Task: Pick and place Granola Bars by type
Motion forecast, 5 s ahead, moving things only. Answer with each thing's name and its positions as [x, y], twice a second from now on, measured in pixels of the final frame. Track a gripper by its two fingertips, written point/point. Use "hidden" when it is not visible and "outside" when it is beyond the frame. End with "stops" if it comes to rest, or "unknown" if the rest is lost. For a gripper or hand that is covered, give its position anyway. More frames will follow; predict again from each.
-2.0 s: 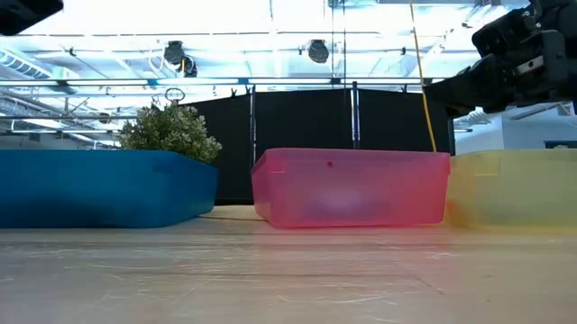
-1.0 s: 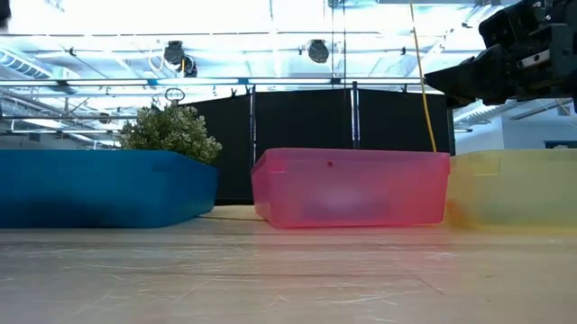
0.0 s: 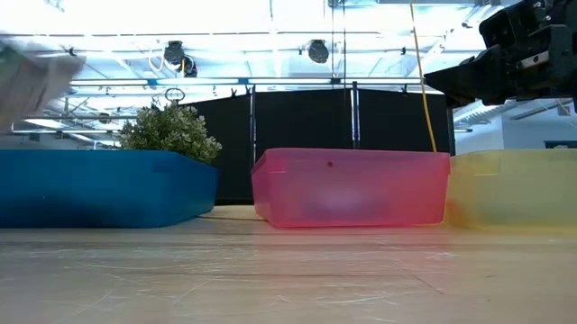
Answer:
wrapped granola bar: [29, 85] [97, 73] hidden hidden hidden hidden hidden hidden hidden hidden hidden
robot's left gripper: outside [100, 115]/[98, 115] [101, 189]/[97, 191] [104, 173]/[92, 174] [174, 70]/[165, 69] [143, 34]/[143, 34] [133, 72]/[133, 72] [125, 57]/[125, 57] [120, 36]/[120, 36] [124, 66]/[124, 66] [121, 74]/[121, 74]
robot's right gripper: [423, 79]/[423, 79] [423, 79]/[423, 79] [424, 81]/[424, 81] [419, 90]/[419, 90] [417, 86]/[417, 86] [417, 82]/[417, 82] [420, 95]/[420, 95] [424, 89]/[424, 89] [433, 65]/[433, 65] [446, 61]/[446, 61] [449, 61]/[449, 61]

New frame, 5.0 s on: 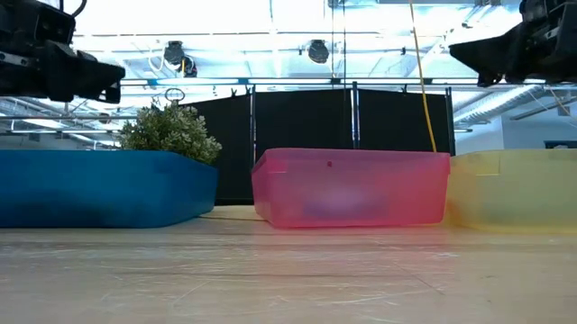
robot's left gripper: [121, 71]/[121, 71] [127, 84]/[125, 84] stops
robot's right gripper: [449, 59]/[449, 59] [448, 69]/[448, 69] stops

